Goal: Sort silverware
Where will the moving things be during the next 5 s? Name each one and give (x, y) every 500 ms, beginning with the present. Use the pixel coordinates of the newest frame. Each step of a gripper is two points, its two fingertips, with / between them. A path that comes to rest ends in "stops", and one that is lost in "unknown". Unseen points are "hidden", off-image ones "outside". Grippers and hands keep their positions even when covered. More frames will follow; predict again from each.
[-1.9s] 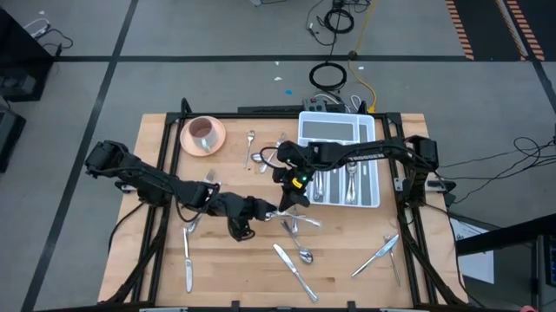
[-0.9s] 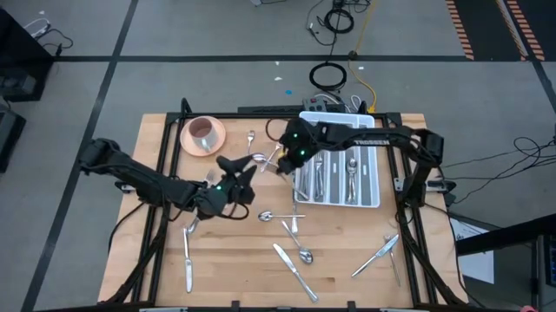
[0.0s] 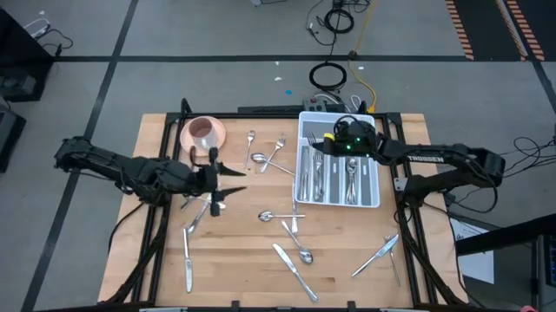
silver fork: (309, 159) (319, 167) (325, 166) (323, 167) (321, 169) (318, 171) stops
robot's left gripper: (247, 174)/(247, 186) (256, 172)/(258, 183) (255, 160)/(259, 171) (254, 160)/(258, 171) (253, 162)/(256, 173) (252, 163)/(255, 173) (251, 163)/(254, 174) (251, 163)/(255, 174) (251, 162)/(255, 172) (250, 152)/(255, 162) (250, 151)/(255, 161)
robot's right gripper: (312, 145)/(312, 145) (321, 152)/(321, 152) (324, 149)/(324, 149) (322, 144)/(322, 144) (323, 153)/(323, 153) (315, 160)/(315, 160) (316, 161)/(317, 162) (318, 157)/(322, 158) (327, 192)/(327, 192) (337, 202)/(337, 202) (350, 212)/(350, 212)

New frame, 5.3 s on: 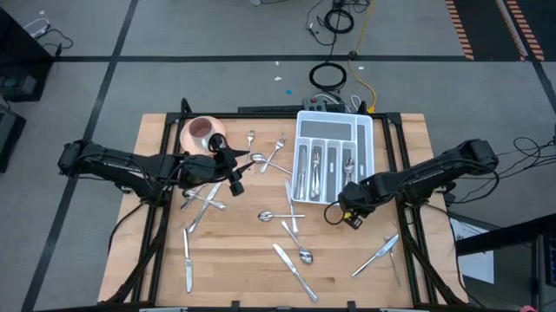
robot's left gripper: (250, 151)/(255, 161) (250, 152)/(255, 162) (245, 150)/(251, 158) (233, 163)/(240, 166) (208, 166)/(215, 171) (214, 165)/(220, 170) (208, 167)/(216, 169) (196, 175)/(205, 177) (197, 183)/(205, 186) (199, 188)/(206, 192) (204, 189)/(205, 190)
robot's right gripper: (359, 210)/(359, 210) (366, 205)/(366, 205) (355, 207)/(355, 207) (354, 208)/(357, 204) (352, 202)/(356, 196) stops

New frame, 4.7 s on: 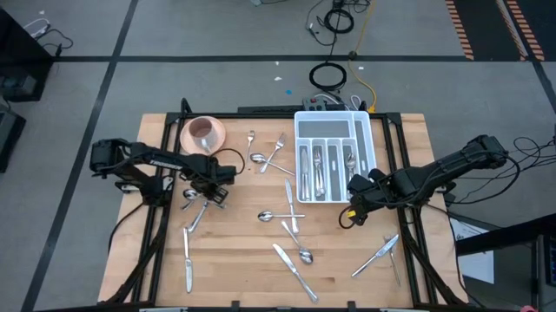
silver fork: (199, 192) (208, 186) (216, 180) (231, 171) (270, 159) (298, 160) (315, 163) (318, 167) (320, 171) stops
silver spoon: (203, 198) (207, 201) (211, 203) stops
robot's left gripper: (203, 189)/(206, 192) (207, 187)/(208, 187) (218, 173)/(219, 173) (233, 159)/(234, 159) (270, 142)/(271, 142) (300, 146)/(301, 146) (316, 151)/(317, 151) (320, 153)/(320, 153) (320, 164)/(320, 164) (317, 166)/(318, 166) (317, 170)/(318, 170)
robot's right gripper: (351, 202)/(354, 196) (350, 202)/(354, 196) (348, 202)/(352, 197) (347, 201)/(350, 195) (346, 200)/(351, 195) (349, 211)/(353, 207) (353, 219)/(358, 215) stops

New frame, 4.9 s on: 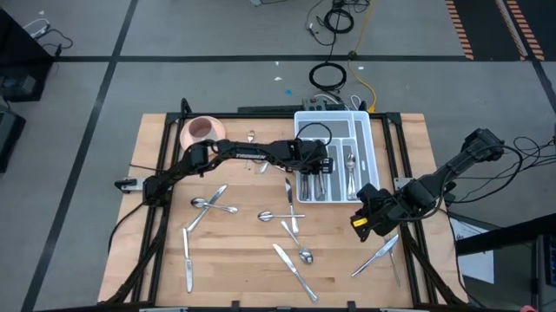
silver spoon: (297, 243) (297, 243) (297, 243) (297, 243) (297, 243) (297, 243) (297, 243) (296, 242) (289, 248) (293, 247) (320, 221)
robot's left gripper: (317, 170)/(318, 170) (317, 171)/(320, 171) (315, 171)/(321, 171) (308, 163)/(313, 167) (265, 192)/(267, 201) (242, 204)/(243, 213) (214, 220)/(216, 230) (209, 227)/(211, 237) (212, 221)/(215, 231) stops
robot's right gripper: (351, 219)/(355, 214) (350, 220)/(354, 215) (350, 220)/(354, 215) (349, 217)/(353, 212) (348, 218)/(352, 213) (319, 244)/(322, 239) (310, 258)/(315, 254) (307, 262)/(312, 258) (307, 258)/(308, 258) (317, 249)/(317, 249) (340, 208)/(340, 208)

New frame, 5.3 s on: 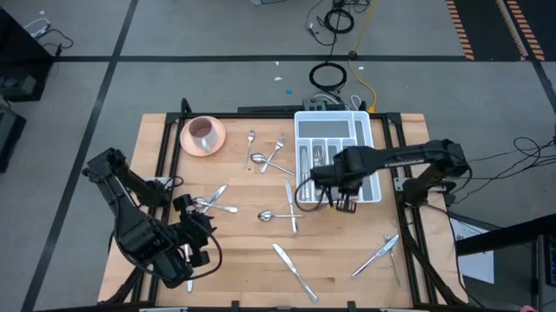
silver spoon: (333, 204) (345, 190) (350, 172) (352, 174) stops
robot's left gripper: (213, 218)/(216, 227) (214, 211)/(217, 220) (215, 202)/(219, 211) (213, 192)/(218, 199) (211, 188)/(217, 195) (211, 188)/(217, 195) (211, 188)/(217, 195) (211, 187)/(217, 195) (212, 187)/(217, 195) (213, 188)/(218, 195) (218, 190)/(224, 197)
robot's right gripper: (349, 189)/(349, 189) (356, 174)/(356, 174) (362, 155)/(362, 155) (363, 153)/(363, 153) (361, 150)/(361, 150) (349, 153)/(349, 153) (342, 154)/(342, 154) (346, 158)/(346, 158) (345, 160)/(344, 158) (341, 159)/(340, 154) (297, 163)/(296, 157)

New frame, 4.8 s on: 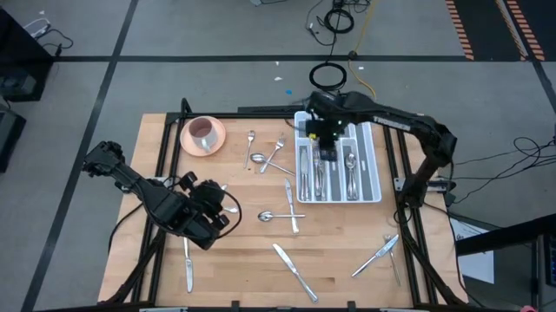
silver spoon: (281, 216) (281, 216) (281, 216) hidden hidden hidden hidden (292, 185) (318, 168) (343, 151) (351, 155)
robot's left gripper: (217, 189)/(223, 196) (217, 193)/(223, 200) (211, 206)/(215, 215) (208, 212)/(213, 220) (208, 212)/(213, 220) (209, 211)/(213, 220) (209, 211)/(213, 219) (211, 211)/(216, 219) (213, 208)/(218, 216) (215, 202)/(220, 210) (217, 197)/(222, 205)
robot's right gripper: (318, 151)/(318, 145) (279, 200)/(278, 194) (271, 217)/(271, 205) (267, 220)/(266, 208) (268, 221)/(267, 209) (268, 213)/(268, 213) (264, 215)/(264, 215) (270, 159)/(270, 159) (317, 99)/(317, 99) (346, 116)/(346, 116) (346, 140)/(346, 140)

